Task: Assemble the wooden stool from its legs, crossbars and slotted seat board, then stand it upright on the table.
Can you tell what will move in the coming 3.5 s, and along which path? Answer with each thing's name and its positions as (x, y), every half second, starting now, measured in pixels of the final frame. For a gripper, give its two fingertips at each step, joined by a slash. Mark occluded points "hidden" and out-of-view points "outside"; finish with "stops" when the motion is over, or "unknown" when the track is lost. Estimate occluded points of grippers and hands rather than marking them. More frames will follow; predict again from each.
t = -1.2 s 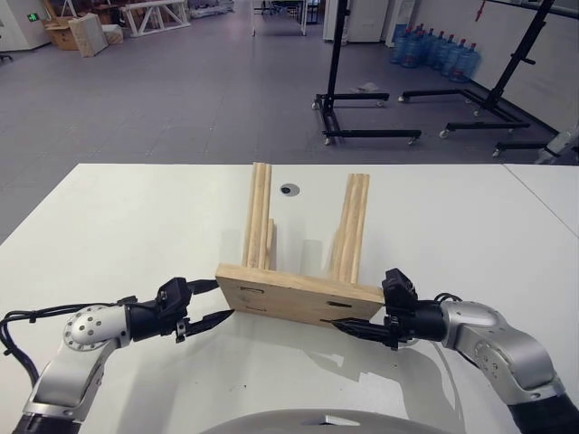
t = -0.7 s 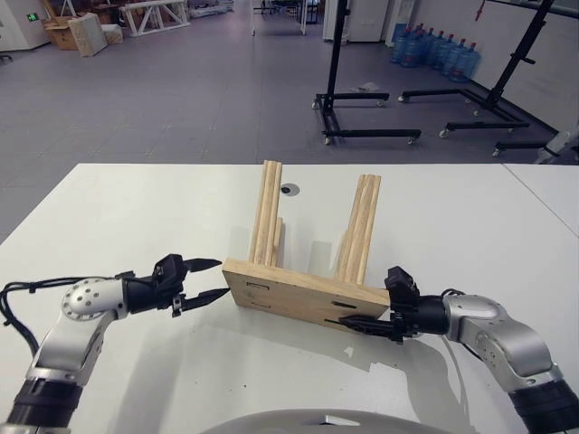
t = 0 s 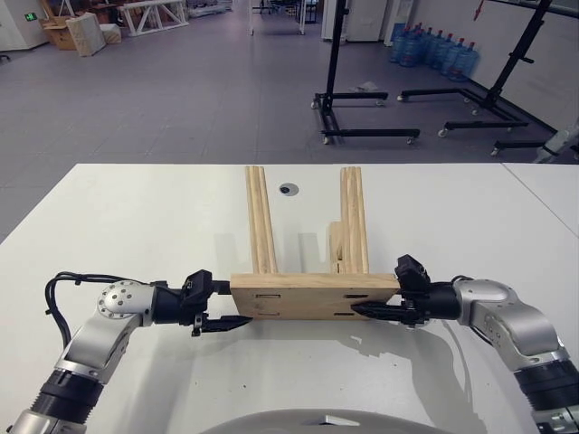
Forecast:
wooden stool: (312, 256) (310, 225) (296, 176) (283, 169) (279, 165) (288, 170) stops
left gripper: (252, 318)/(252, 289) (261, 236)/(257, 231) (247, 151)/(246, 160) (226, 127)/(227, 138) (218, 119)/(221, 131) (215, 125)/(226, 130) (133, 195)/(152, 203) (142, 196)/(143, 203)
right gripper: (351, 307)/(354, 294) (361, 237)/(364, 232) (341, 155)/(343, 163) (328, 134)/(330, 145) (326, 129)/(328, 143) (335, 129)/(333, 152) (403, 153)/(470, 146) (378, 186)/(422, 190)

